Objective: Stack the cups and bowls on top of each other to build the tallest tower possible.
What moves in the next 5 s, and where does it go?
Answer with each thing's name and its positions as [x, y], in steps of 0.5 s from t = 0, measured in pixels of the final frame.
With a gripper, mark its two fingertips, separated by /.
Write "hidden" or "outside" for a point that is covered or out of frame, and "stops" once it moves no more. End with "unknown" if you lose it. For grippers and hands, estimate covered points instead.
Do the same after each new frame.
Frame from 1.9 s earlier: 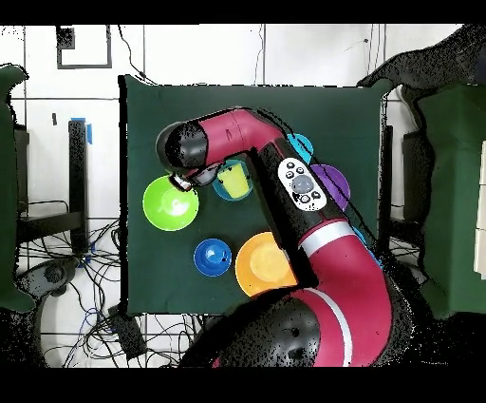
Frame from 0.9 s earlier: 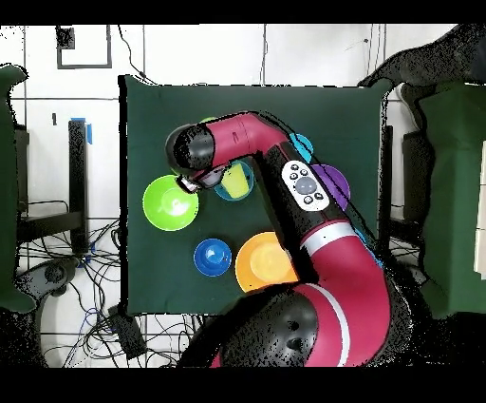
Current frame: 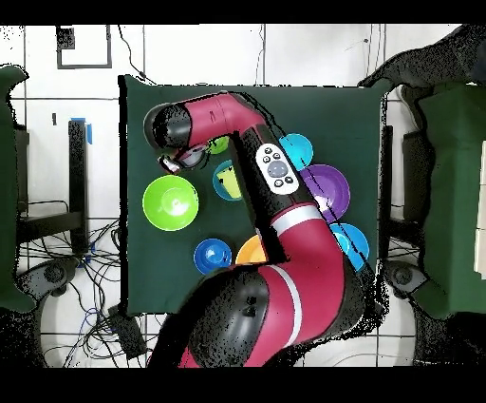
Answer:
gripper: [178, 169]/[189, 160] [185, 168]/[196, 160] [187, 168]/[198, 160] [188, 167]/[200, 159] [193, 161]/[205, 153] [196, 160]/[208, 152] [200, 165]/[212, 157] [210, 167]/[222, 157] [218, 167]/[230, 157] [220, 169]/[232, 160] [217, 176]/[228, 167]

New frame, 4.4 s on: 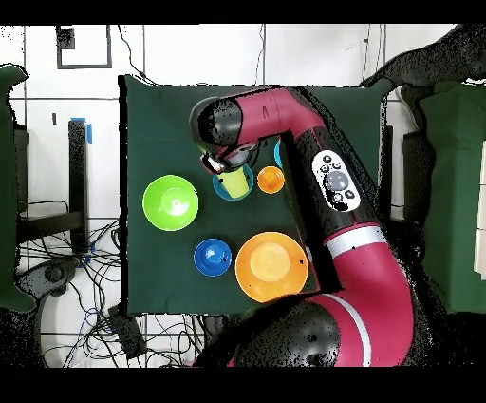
gripper: [221, 169]/[233, 159] [217, 174]/[229, 165] [215, 181]/[227, 171] [213, 180]/[224, 170] [209, 184]/[219, 175] [207, 188]/[218, 179] [206, 192]/[216, 182] [205, 194]/[215, 185] [209, 190]/[211, 189] [210, 190]/[210, 189] [210, 186]/[211, 186]

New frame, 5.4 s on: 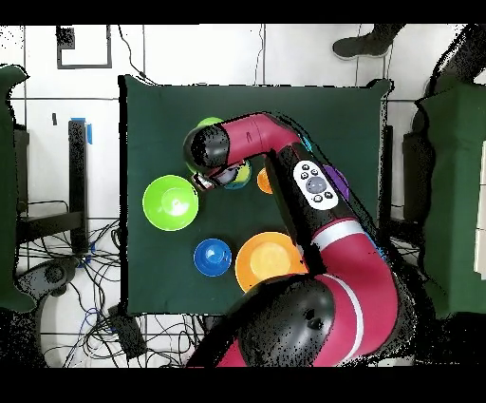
teal bowl: [230, 169] [227, 161] [227, 167] [229, 176] [223, 189] [214, 196] [198, 200] [181, 201] [167, 203] [158, 205] [161, 205]
gripper: [215, 178]/[215, 178] [216, 173]/[216, 173] [217, 179]/[217, 179] [217, 189]/[217, 189] [210, 199]/[210, 199] [202, 205]/[202, 205] [188, 210]/[188, 210] [174, 216]/[174, 216] [161, 222]/[161, 222] stops

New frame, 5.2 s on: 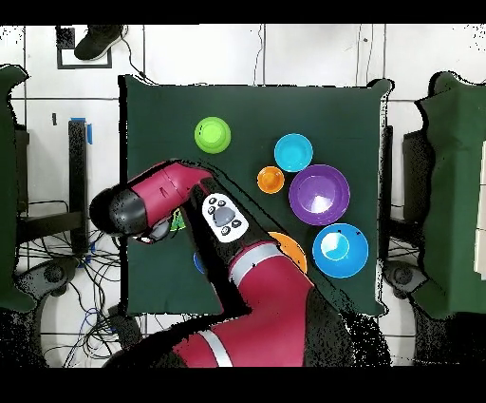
teal bowl: [162, 205] [164, 206] hidden hidden hidden [200, 246] [202, 250] [206, 254] [213, 259] [210, 266] [202, 270]
pale green cup: hidden hidden hidden hidden hidden hidden [204, 248] [208, 252] [215, 258] [213, 264] [205, 268]
gripper: [161, 225]/[161, 225] [173, 234]/[173, 234] [188, 250]/[188, 250] [193, 260]/[193, 260] [191, 262]/[191, 262] [192, 268]/[192, 268] [192, 272]/[192, 272] [195, 274]/[195, 274] [203, 281]/[203, 281] [198, 287]/[198, 287] [190, 292]/[190, 292]

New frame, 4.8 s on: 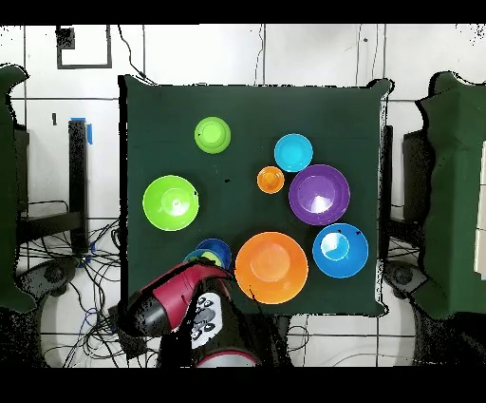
teal bowl: [204, 270] [200, 271] [196, 273] [195, 280] [195, 285] [199, 288] [203, 290] [202, 291] [201, 291] [197, 290] [195, 291]
pale green cup: [206, 268] [202, 269] [198, 271] [197, 278] [197, 282] [201, 285] [206, 288] [206, 290] [207, 290] hidden hidden
small dark blue bowl: [213, 257] [213, 257] [213, 257] [208, 261] [204, 266] [205, 269] [206, 271] [212, 270] [211, 269] [207, 266] [207, 265]
gripper: [192, 291]/[192, 291] [188, 291]/[188, 291] [184, 293]/[184, 293] [181, 299]/[181, 299] [183, 304]/[183, 304] [185, 305]/[185, 305] [188, 303]/[191, 301] [184, 307]/[195, 297] [183, 302]/[194, 293] [176, 299]/[189, 291] [170, 300]/[183, 291]

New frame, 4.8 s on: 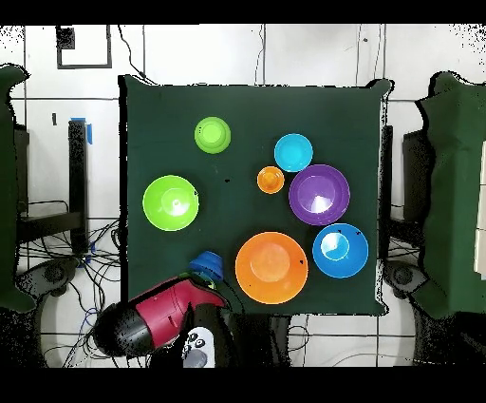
gripper: [172, 299]/[185, 291] [171, 297]/[184, 289] [182, 287]/[195, 279] [189, 278]/[202, 271] [191, 275]/[204, 268] [192, 272]/[205, 265] [187, 275]/[200, 267] [191, 271]/[205, 263] [211, 265]/[224, 258] stops

